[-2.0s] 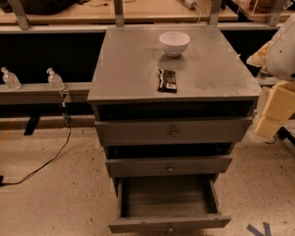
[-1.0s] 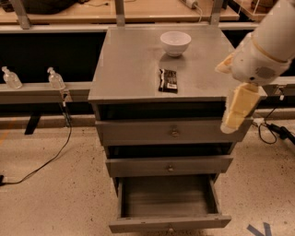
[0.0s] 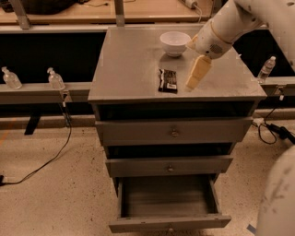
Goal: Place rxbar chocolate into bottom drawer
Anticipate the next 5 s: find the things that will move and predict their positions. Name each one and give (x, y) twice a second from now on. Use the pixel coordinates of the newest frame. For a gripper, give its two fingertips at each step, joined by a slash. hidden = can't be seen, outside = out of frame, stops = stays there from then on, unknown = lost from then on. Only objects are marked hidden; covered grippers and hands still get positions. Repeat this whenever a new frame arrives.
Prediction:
black chocolate rxbar: (167, 81) (167, 81) (167, 81) (167, 81) (167, 81) (167, 81) (168, 82) (173, 83) (187, 87) (200, 105) (209, 119)
robot gripper with yellow fingers: (188, 89)/(186, 45) (179, 86)/(183, 47) (170, 88)/(177, 53) (167, 90)/(172, 59) (164, 89)/(167, 66) (162, 88)/(165, 71) (163, 88)/(165, 71) (168, 90)/(169, 72) (183, 95)/(182, 75) (196, 114)/(197, 90) (203, 129)/(205, 104)

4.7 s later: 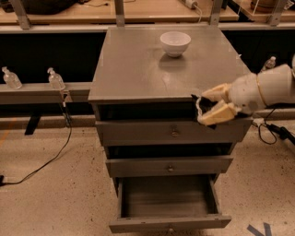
black chocolate rxbar: (205, 111) (210, 123) (207, 140) (200, 160) (193, 180) (192, 185) (192, 189) (192, 195) (189, 198) (184, 200) (178, 195)
robot gripper with yellow fingers: (200, 121)/(202, 95) (204, 134)/(206, 108) (201, 150)/(204, 127) (195, 168)/(199, 148) (189, 186)/(194, 169) (188, 190)/(193, 174) (188, 194)/(193, 180) (188, 198)/(194, 185) (185, 202)/(192, 189) (180, 203)/(187, 190) (174, 200)/(181, 186)

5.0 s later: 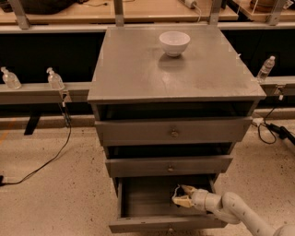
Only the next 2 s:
black chocolate rxbar: (178, 195) (176, 203) (175, 206) stops
robot gripper with yellow fingers: (174, 200)/(181, 186) (172, 207)/(186, 182) (174, 209)/(189, 181) (180, 209)/(194, 180) (194, 209)/(203, 180)

